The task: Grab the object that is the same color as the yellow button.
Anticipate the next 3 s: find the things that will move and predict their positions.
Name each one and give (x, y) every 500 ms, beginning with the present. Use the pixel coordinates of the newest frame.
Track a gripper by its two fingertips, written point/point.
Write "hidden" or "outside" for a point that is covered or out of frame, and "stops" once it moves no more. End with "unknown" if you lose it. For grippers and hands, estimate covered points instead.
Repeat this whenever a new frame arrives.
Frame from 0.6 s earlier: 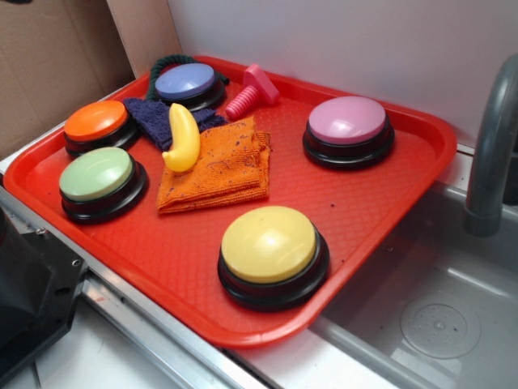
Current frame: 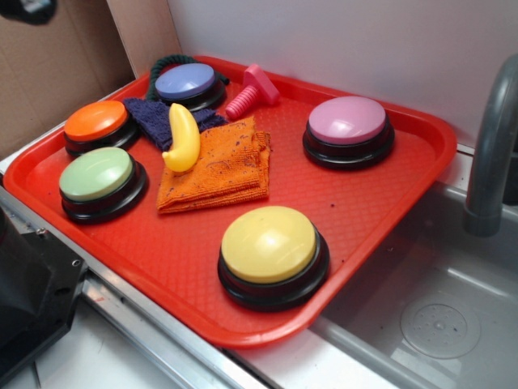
yellow toy banana: (184, 139) (184, 139) (184, 139) (184, 140) (183, 145) (168, 125) (138, 94)
robot's right gripper: (2, 6)/(47, 18) (79, 68)/(140, 73) (138, 115)/(197, 118) (166, 145)/(222, 147) (175, 155)/(215, 157) (165, 140)/(203, 144) (153, 95)/(188, 106)

